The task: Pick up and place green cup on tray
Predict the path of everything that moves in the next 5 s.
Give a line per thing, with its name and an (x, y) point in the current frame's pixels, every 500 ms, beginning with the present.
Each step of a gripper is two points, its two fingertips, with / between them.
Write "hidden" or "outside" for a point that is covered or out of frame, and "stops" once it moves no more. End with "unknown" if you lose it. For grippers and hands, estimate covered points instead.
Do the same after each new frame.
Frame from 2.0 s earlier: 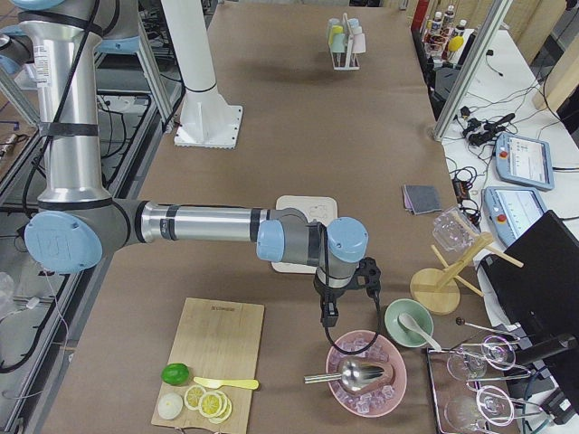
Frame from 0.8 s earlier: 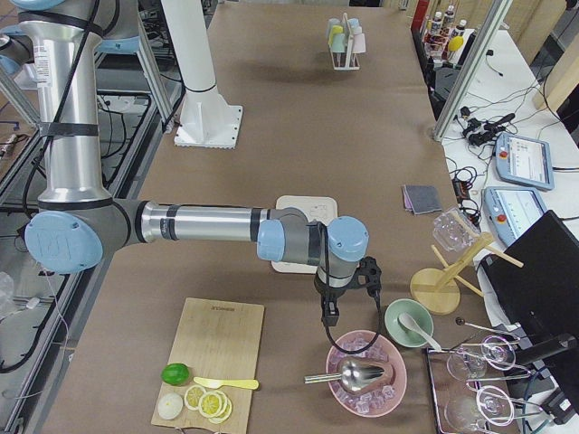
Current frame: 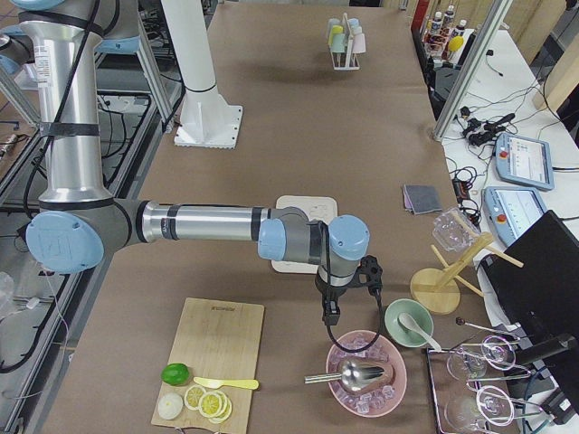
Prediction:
robot's left gripper: outside outside outside/(317, 0) (325, 0)/(318, 8) outside/(316, 9) (327, 6)/(315, 18) (329, 16)/(314, 27) (337, 20)/(321, 29) (342, 29)/(326, 34) (341, 40)/(325, 43) (338, 46)/(322, 47)
robot's right gripper: (323, 286)/(327, 319) (323, 286)/(327, 318) (324, 280)/(328, 311) (332, 265)/(337, 294) (340, 252)/(344, 279) (340, 251)/(341, 277) (333, 248)/(333, 274) (332, 248)/(332, 272) (315, 252)/(316, 277) (308, 257)/(309, 282) (306, 262)/(306, 280)

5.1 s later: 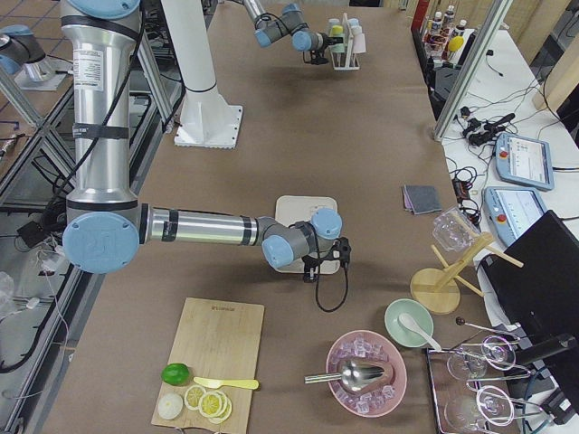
cream rectangular tray: (306, 234) (306, 234) (306, 234) (313, 214) (322, 188) (324, 157) (317, 126) stops
pale green cup: (338, 42) (338, 42) (338, 42) (338, 42) (338, 42) (338, 42) (338, 42) (339, 39) (340, 34) (339, 24) (340, 19)
robot's left gripper: (337, 47)/(322, 48) (338, 51)/(323, 53) (338, 54)/(324, 55) (339, 57)/(325, 57) (341, 57)/(326, 57) (341, 56)/(327, 56) (340, 57)/(329, 57) (341, 55)/(331, 56) (342, 48)/(332, 49) (341, 38)/(331, 39) (342, 28)/(332, 30)
robot's right gripper: (306, 263)/(306, 279) (304, 265)/(304, 280) (303, 269)/(303, 277) (304, 270)/(304, 271) (317, 236)/(317, 237) (328, 180)/(328, 181) (317, 151)/(317, 152) (311, 146)/(311, 147) (311, 147)/(311, 147) (311, 147)/(311, 148) (313, 141)/(312, 152)

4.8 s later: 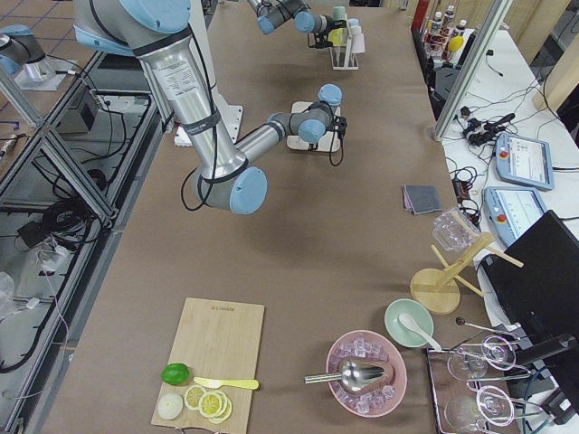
pale green cup: (339, 16) (341, 24) (344, 32) (344, 42) (336, 58) (326, 74) (319, 87) (316, 94) (314, 100) (316, 104) (317, 108)
robot's left gripper: (341, 31)/(331, 33) (345, 31)/(335, 34) (349, 39)/(338, 44) (351, 50)/(341, 56) (342, 66)/(331, 72) (334, 80)/(322, 86) (322, 96)/(308, 101) (319, 107)/(305, 109) (320, 107)/(306, 108) (323, 111)/(311, 112) (322, 116)/(309, 117)
robot's right gripper: (311, 146)/(310, 149) (325, 148)/(323, 167) (338, 217)/(339, 241) (313, 278)/(315, 308) (302, 297)/(305, 329) (312, 287)/(316, 320) stops

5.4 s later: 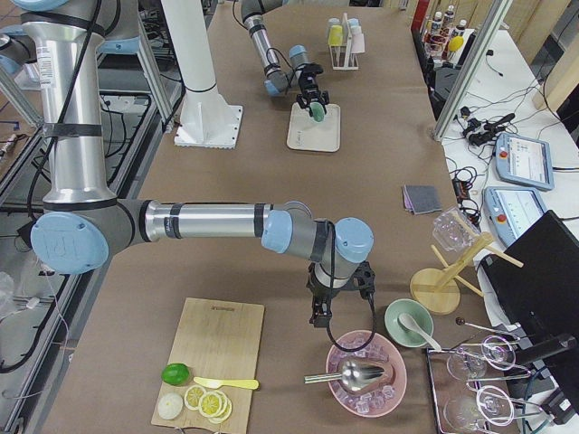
robot's left gripper: (322, 118)/(310, 120) (322, 120)/(310, 122) (325, 117)/(307, 120) (326, 114)/(307, 117) (332, 109)/(314, 114) (346, 93)/(328, 102) (357, 74)/(341, 87) (373, 48)/(358, 63) (376, 24)/(362, 37) (362, 10)/(353, 17) (345, 2)/(338, 8)

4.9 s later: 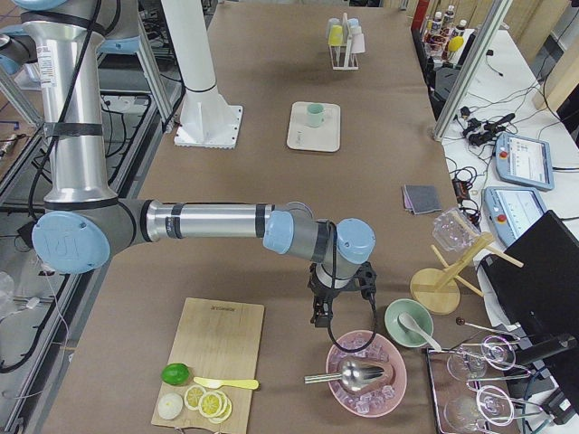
robot's left gripper: (347, 2)/(341, 8) outside/(324, 6) outside/(317, 2) stops

